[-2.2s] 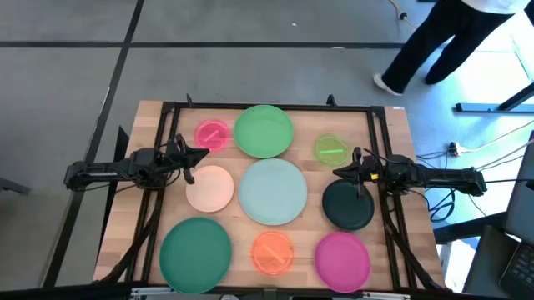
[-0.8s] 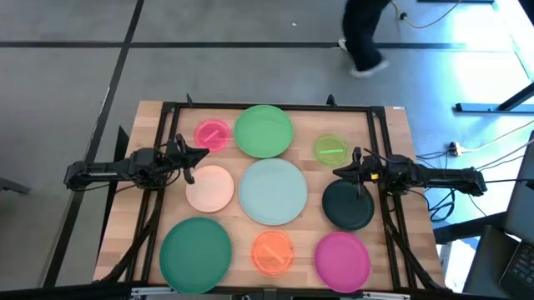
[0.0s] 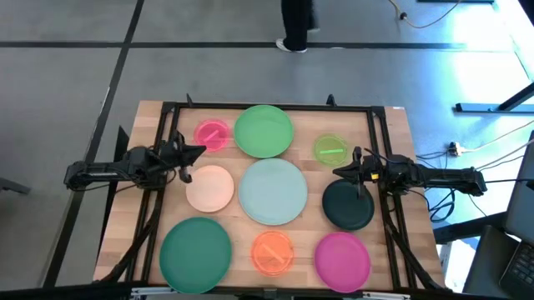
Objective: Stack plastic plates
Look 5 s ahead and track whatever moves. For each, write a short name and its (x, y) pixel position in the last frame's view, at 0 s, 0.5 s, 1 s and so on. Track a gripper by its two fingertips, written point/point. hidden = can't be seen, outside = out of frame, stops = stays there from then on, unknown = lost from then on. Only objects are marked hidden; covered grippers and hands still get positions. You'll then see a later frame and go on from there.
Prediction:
robot's left gripper: (205, 147)/(205, 148) (200, 154)/(200, 155) (202, 151)/(202, 152) (214, 152)/(214, 152) (222, 149)/(222, 149) (221, 141)/(221, 141) stops
robot's right gripper: (333, 171)/(333, 171) (337, 156)/(337, 156) (335, 145)/(335, 144) (330, 145)/(330, 145) (318, 146)/(320, 143) (302, 123)/(307, 117) (296, 120)/(301, 115) (293, 120)/(298, 116) (286, 114)/(291, 110) (285, 126)/(290, 122) (286, 128)/(291, 124)

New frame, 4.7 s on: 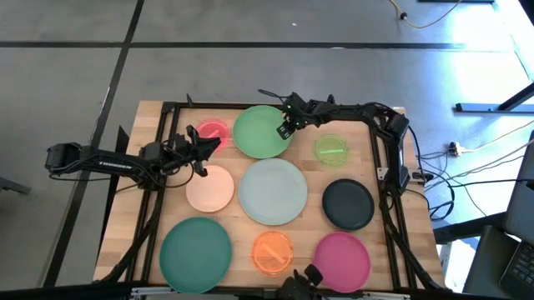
light green plate: (262, 132) (262, 132) (262, 133) (266, 134) (270, 135) (271, 166) (275, 188) (276, 193) stops
robot's right gripper: (285, 127)/(290, 123) (285, 129)/(290, 125) (287, 126)/(288, 125) (288, 121)/(288, 121) (287, 116)/(287, 116) (281, 139)/(281, 139) (283, 164)/(283, 164) (284, 165)/(285, 165) (286, 167)/(288, 161) (287, 163)/(289, 157) (282, 165)/(282, 158)

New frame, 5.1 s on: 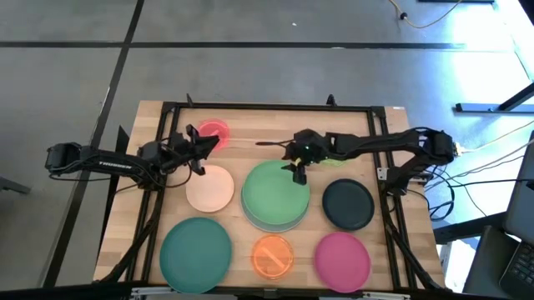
robot's left gripper: (219, 138)/(220, 140) (242, 155)/(242, 157) (243, 163)/(243, 165) (244, 167)/(244, 170) (243, 173)/(243, 180) (238, 187)/(238, 194) (236, 201)/(235, 207) (228, 206)/(228, 213) (230, 216)/(229, 223) (229, 220)/(228, 227) (223, 222)/(221, 228)
robot's right gripper: (282, 167)/(282, 160) (292, 165)/(292, 156) (297, 164)/(297, 155) (297, 166)/(297, 157) (298, 173)/(297, 164) (300, 191)/(298, 182) (301, 196)/(299, 187) stops

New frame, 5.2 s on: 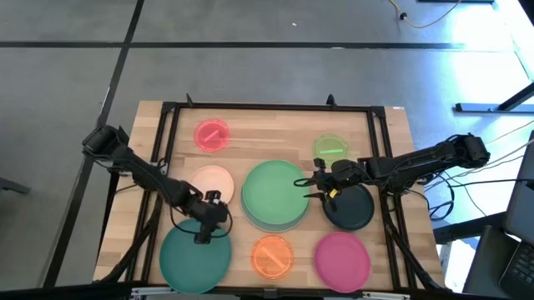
large teal plate: (195, 256) (204, 260) (213, 256) (222, 252) (252, 219) (270, 187) (275, 188) (277, 196) stops
robot's left gripper: (221, 221)/(220, 228) (219, 226)/(219, 229) (218, 228)/(218, 228) (221, 212)/(221, 213) (238, 185)/(238, 185) (247, 160)/(247, 160) (255, 164)/(256, 164) (256, 167)/(258, 172) (249, 175)/(250, 180) (232, 195)/(233, 200) (225, 204)/(225, 209)
robot's right gripper: (303, 196)/(301, 187) (304, 196)/(302, 187) (304, 196)/(302, 187) (303, 196)/(302, 187) (310, 189)/(309, 180) (316, 185)/(316, 176) stops

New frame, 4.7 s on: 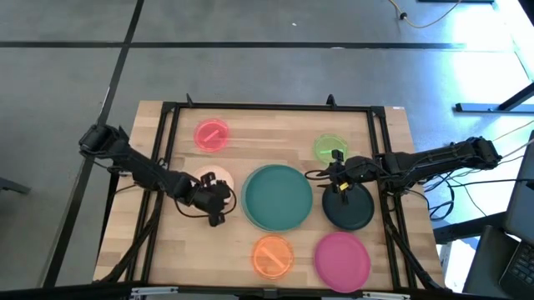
pale peach plate: (209, 188) (209, 188) (212, 189) (234, 200) (215, 209) (204, 212) (203, 212) (206, 211) (212, 206) (216, 198) (258, 189)
robot's left gripper: (227, 199)/(228, 204) (224, 206)/(224, 212) (221, 208)/(222, 213) (219, 209)/(220, 212) (220, 208)/(221, 212) (223, 222)/(224, 228) (216, 231)/(217, 237) (216, 231)/(217, 236) (217, 231)/(217, 231) (220, 221)/(220, 222) (254, 214)/(253, 215)

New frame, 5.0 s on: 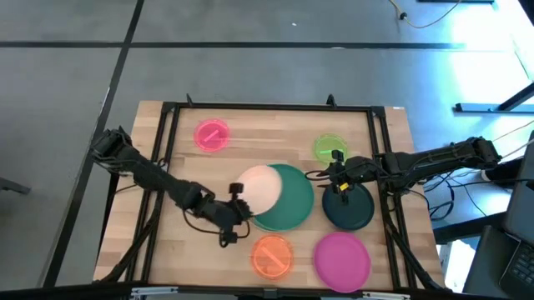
pale peach plate: (258, 189) (283, 182) (282, 182) (280, 185) (277, 193) stops
robot's left gripper: (254, 214)/(253, 215) (276, 205)/(276, 205) (277, 203)/(277, 205) (276, 200)/(275, 206) (273, 203)/(272, 209) (274, 207)/(274, 213) stops
robot's right gripper: (317, 185)/(317, 176) (318, 185)/(317, 176) (318, 185)/(317, 177) (318, 185)/(317, 177) (325, 209)/(321, 200) (331, 221)/(330, 212) (331, 222)/(331, 214) (332, 215)/(332, 214) (338, 209)/(338, 209) (338, 207)/(338, 207) (336, 221)/(337, 212)

